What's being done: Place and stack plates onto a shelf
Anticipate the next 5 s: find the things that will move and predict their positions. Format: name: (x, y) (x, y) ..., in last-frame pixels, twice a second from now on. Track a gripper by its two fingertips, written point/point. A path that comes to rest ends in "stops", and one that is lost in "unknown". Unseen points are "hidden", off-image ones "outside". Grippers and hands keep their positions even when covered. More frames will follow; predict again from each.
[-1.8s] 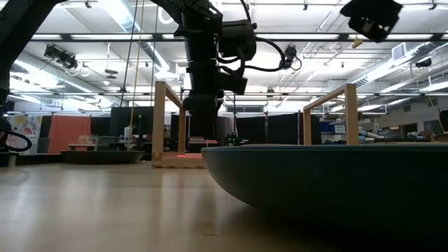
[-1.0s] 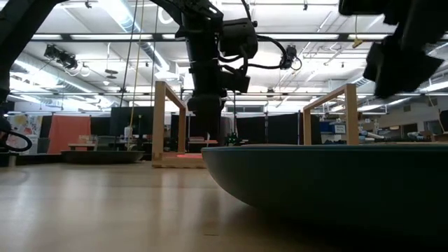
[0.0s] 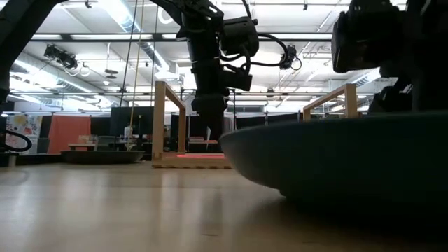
teal plate: (361, 162) (368, 153) (372, 175) (371, 183) (369, 185) (367, 186) stops
translucent green plate: hidden hidden hidden hidden hidden hidden (364, 133) (347, 67) (290, 12) (240, 26) (223, 68)
robot's left gripper: (221, 131)/(219, 137) (221, 131)/(219, 137) (221, 131)/(219, 137) (221, 131)/(219, 137) (220, 130)/(219, 136) (220, 101)/(221, 105) (216, 74)/(216, 73) (190, 32)/(188, 25) outside outside (106, 41)/(94, 30)
robot's right gripper: (418, 159)/(395, 172) (419, 168)/(395, 180) (418, 171)/(390, 182) (417, 172)/(390, 182) (407, 176)/(397, 179) (402, 177)/(401, 178) (389, 165)/(388, 165) (343, 80)/(343, 81) (284, 35)/(284, 36) (252, 39)/(252, 40) (241, 64)/(241, 64)

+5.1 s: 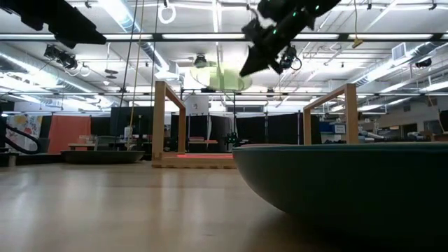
translucent green plate: (221, 77) (214, 121) (211, 140) (208, 139) (207, 141) hidden hidden hidden hidden hidden hidden
robot's left gripper: (106, 41)/(95, 30) (106, 41)/(95, 30) (106, 41)/(95, 30) (106, 41)/(95, 30) (106, 41)/(95, 30) (106, 41)/(95, 30) (106, 41)/(95, 30) (116, 27)/(109, 10) (128, 29)/(130, 19) (125, 52)/(129, 46) (116, 95)/(120, 94)
robot's right gripper: (240, 74)/(240, 74) (235, 119)/(235, 120) (229, 133)/(230, 133) (227, 132)/(227, 132) (226, 131)/(226, 131) (224, 129)/(228, 132) (220, 128)/(228, 133) (220, 105)/(226, 111) (214, 50)/(217, 58) (206, 37)/(207, 45) (206, 35)/(206, 44)

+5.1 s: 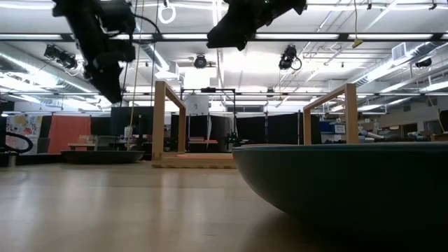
dark grey plate: (103, 157) (103, 157) (103, 157) (103, 157) (104, 157) (107, 157) (106, 154) (99, 141) (104, 121) (117, 95) (149, 60)
robot's left gripper: (115, 102)/(120, 101) (126, 129)/(131, 128) (127, 145)/(132, 145) (125, 153)/(131, 155) (123, 153)/(128, 154) (123, 154)/(124, 154) (119, 152)/(119, 152) (112, 131)/(112, 131) (117, 103)/(117, 103) (120, 77)/(120, 77) (141, 44)/(140, 44)
robot's right gripper: (208, 37)/(208, 46) (225, 33)/(222, 43) (235, 28)/(231, 39) (237, 32)/(233, 42) (237, 32)/(233, 42) (237, 32)/(233, 42) (237, 32)/(233, 42) (236, 36)/(233, 45) (235, 43)/(234, 50) (226, 35)/(226, 42) (222, 31)/(223, 38)

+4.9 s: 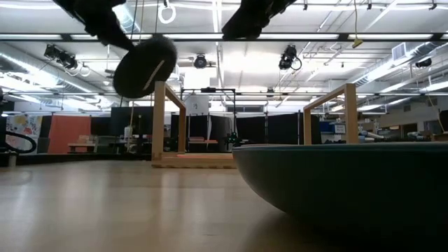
dark grey plate: (145, 67) (164, 31) (177, 8) (184, 3) (186, 2) (193, 1) (208, 6) (231, 18) (253, 31) (270, 74) (272, 111)
robot's left gripper: (135, 51)/(135, 51) (151, 14)/(150, 14) outside outside outside outside outside outside (169, 4)/outside stops
robot's right gripper: (223, 32)/(223, 39) (229, 16)/(228, 25) outside outside outside outside outside outside outside (268, 54)/(268, 55) (266, 98)/(266, 98)

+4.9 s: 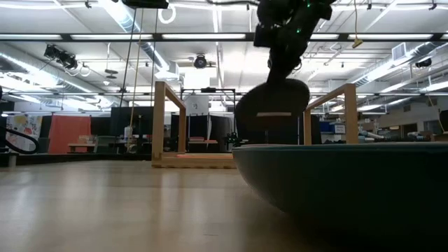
dark grey plate: (272, 106) (272, 128) (275, 131) (279, 134) (279, 138) (279, 142) stops
robot's right gripper: (266, 91)/(266, 91) (266, 121)/(266, 121) (266, 124)/(266, 124) (265, 123)/(265, 123) (270, 123)/(268, 125) (277, 114)/(275, 117) (315, 72)/(314, 77) (356, 53)/(359, 56) (354, 96)/(355, 98) (365, 126)/(367, 127) (360, 135)/(363, 135)

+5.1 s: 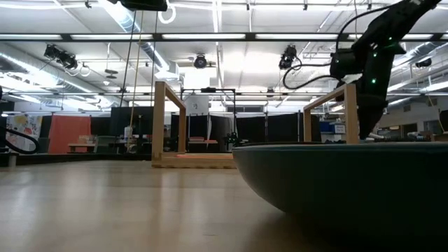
robot's right gripper: (362, 138)/(363, 138) (366, 158)/(366, 157) (366, 159)/(365, 158) (368, 159)/(367, 158) (374, 160)/(372, 158) (374, 159)/(371, 158) (373, 157)/(373, 155) (378, 156)/(376, 156) (380, 159)/(376, 158) (372, 163)/(368, 162) (372, 164)/(368, 162)

